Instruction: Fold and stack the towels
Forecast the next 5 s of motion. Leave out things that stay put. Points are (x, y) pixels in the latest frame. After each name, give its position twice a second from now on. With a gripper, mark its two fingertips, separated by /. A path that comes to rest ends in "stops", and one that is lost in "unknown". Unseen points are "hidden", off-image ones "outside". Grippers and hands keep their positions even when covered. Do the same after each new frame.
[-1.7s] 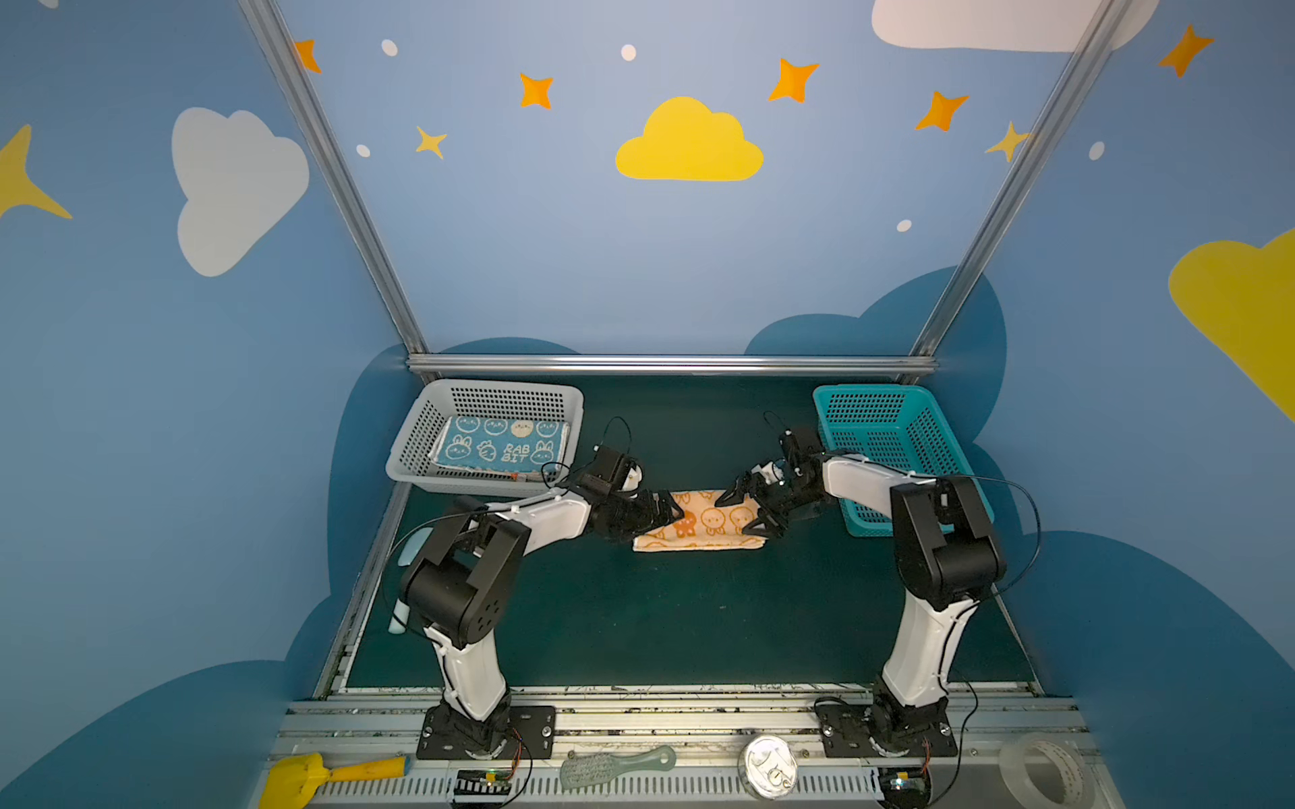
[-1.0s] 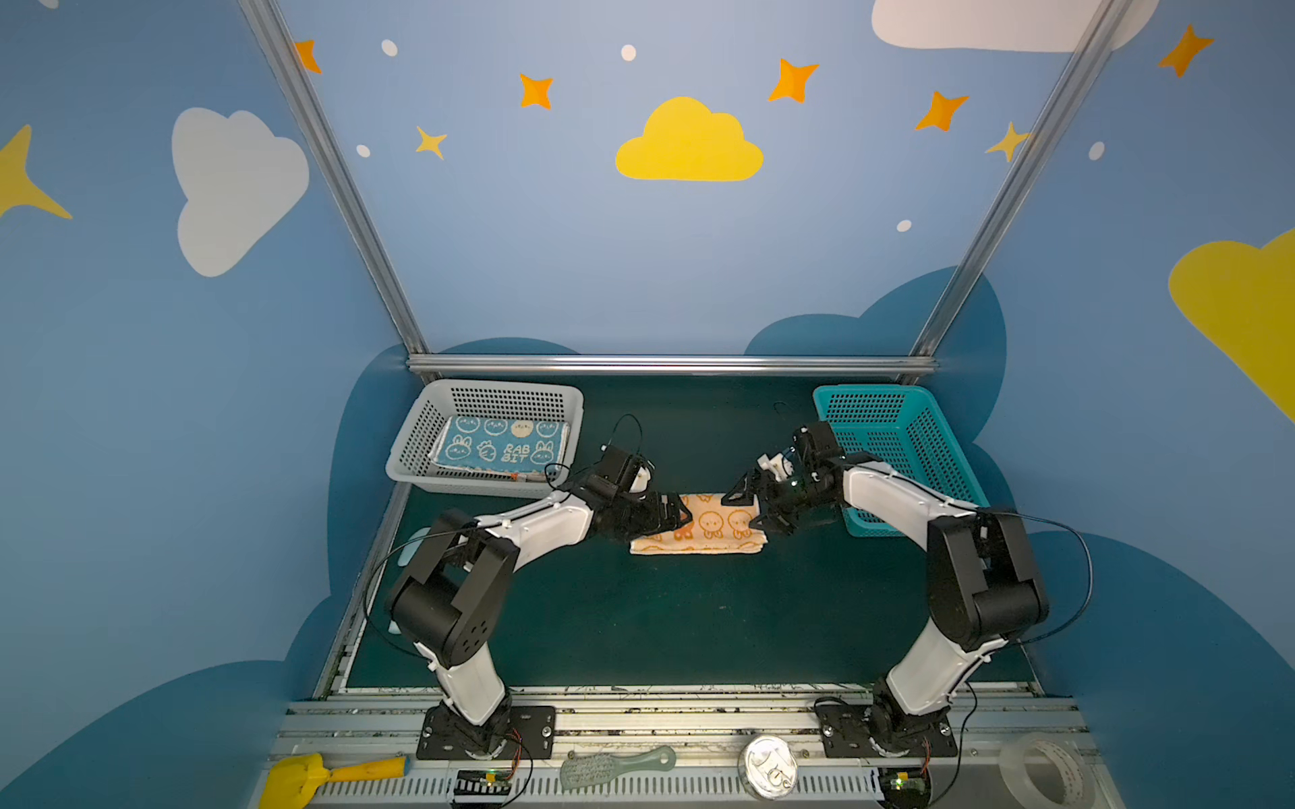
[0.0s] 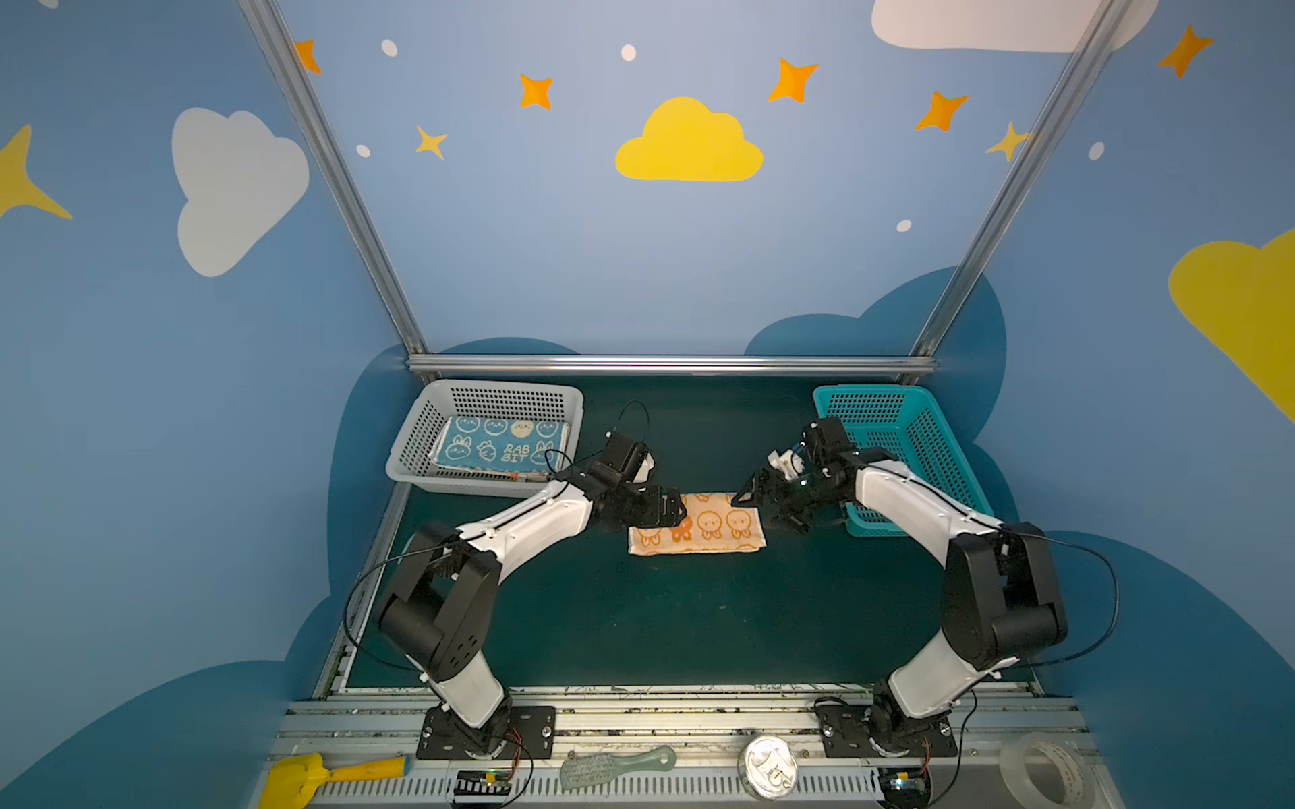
orange patterned towel: (698, 524) (698, 524) (693, 522) (683, 518) (674, 514) (613, 479) (563, 445) (542, 427) (516, 431) stops
robot's left gripper: (639, 515)/(682, 512) (621, 541)/(665, 536) (629, 534)/(663, 530) (642, 530)/(644, 529) (627, 505)/(628, 505) (573, 453)/(574, 454) (519, 422)/(520, 422) (489, 407)/(489, 407) (472, 415)/(473, 415) (470, 415)/(471, 415) (461, 417)/(461, 417)
robot's right gripper: (735, 502)/(764, 522) (737, 513)/(769, 531) (724, 519)/(754, 537) (714, 519)/(744, 538) (709, 517)/(739, 534) (681, 468)/(711, 481) (636, 455)/(668, 462) (622, 448)/(653, 454) stops

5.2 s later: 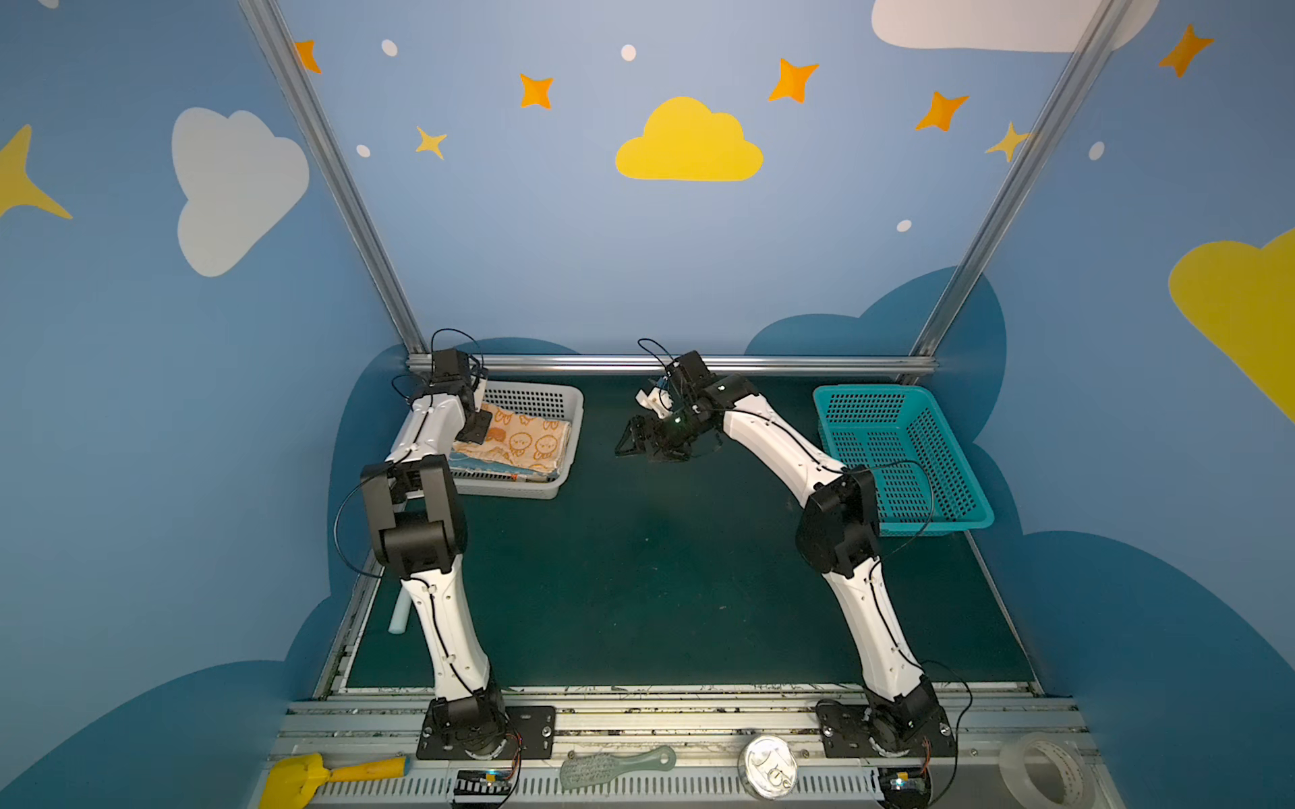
teal plastic basket: (900, 457) (900, 457) (899, 458) (898, 458) (896, 459) (851, 448) (798, 439) (750, 437) (736, 437) stops
robot's left gripper: (462, 429)/(462, 430) (455, 431)/(456, 431) (421, 415)/(468, 429) (561, 344)/(605, 374) (674, 399)/(710, 437) (661, 419)/(697, 455) (623, 429)/(664, 461) (601, 432)/(646, 461) (573, 441)/(620, 465) (479, 489)/(531, 487) (483, 498)/(530, 491)
robot's right gripper: (616, 452)/(645, 459) (617, 455)/(647, 461) (631, 449)/(663, 453) (792, 438)/(836, 446) (823, 478)/(854, 482) (816, 476)/(821, 476) (706, 454)/(711, 454) (681, 452)/(689, 454) (667, 416)/(704, 423) (833, 476)/(881, 487) (845, 504)/(892, 513)

